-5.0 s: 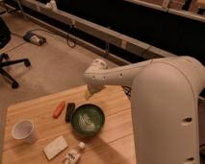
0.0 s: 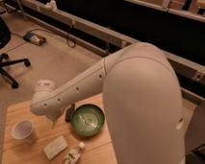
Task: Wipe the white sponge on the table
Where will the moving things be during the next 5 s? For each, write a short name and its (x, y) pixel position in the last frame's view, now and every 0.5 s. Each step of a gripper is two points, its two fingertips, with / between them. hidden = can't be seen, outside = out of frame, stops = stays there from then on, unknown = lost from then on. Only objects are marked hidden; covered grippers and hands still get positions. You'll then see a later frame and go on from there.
robot's right gripper: (53, 126)/(68, 106) (46, 137)/(62, 115) (45, 136)/(54, 121) (48, 140)/(57, 124) (49, 141)/(57, 125) (50, 143)/(59, 126) (55, 143)/(63, 127) (52, 141)/(60, 125) (55, 144)/(65, 124) (43, 156)/(54, 130) outside/(51, 139)

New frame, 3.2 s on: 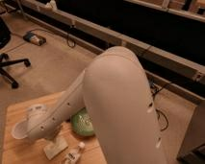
white sponge: (56, 148) (56, 148) (56, 148) (56, 148) (56, 148) (56, 148) (56, 148) (55, 147) (54, 147) (53, 146) (51, 143)
robot's right gripper: (53, 143)/(62, 127) (55, 141)/(62, 125) (51, 148)/(62, 124) (40, 161)/(50, 134) outside/(52, 139) (47, 162)/(58, 136) (49, 160)/(61, 135) (52, 155)/(59, 139) (54, 148)/(55, 146) (51, 146)/(51, 144) (50, 143)/(51, 142)

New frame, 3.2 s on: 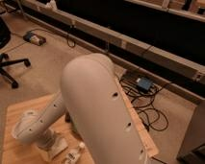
white sponge: (56, 148) (55, 147) (54, 147) (52, 145) (53, 142) (57, 137) (61, 134) (61, 142) (54, 146) (52, 141) (56, 142)
robot's right gripper: (50, 159)/(61, 135) (53, 152)/(58, 142) (53, 147)/(54, 146) (50, 144)/(51, 143) (51, 143)/(51, 141) (55, 138)/(55, 136) (61, 133)/(61, 132) (61, 140)/(62, 139) (53, 147)/(53, 145) (50, 143)/(50, 141) (59, 138)/(60, 137)

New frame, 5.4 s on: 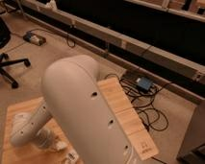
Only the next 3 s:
white sponge: (58, 146) (48, 147) (54, 141) (58, 141) (53, 147) (45, 150) (40, 150)
robot's right gripper: (57, 146)/(58, 144) (46, 148)/(46, 147) (51, 141)/(52, 139) (59, 140)/(59, 139) (52, 149)/(52, 148) (39, 153)/(39, 151) (38, 156)/(41, 147)

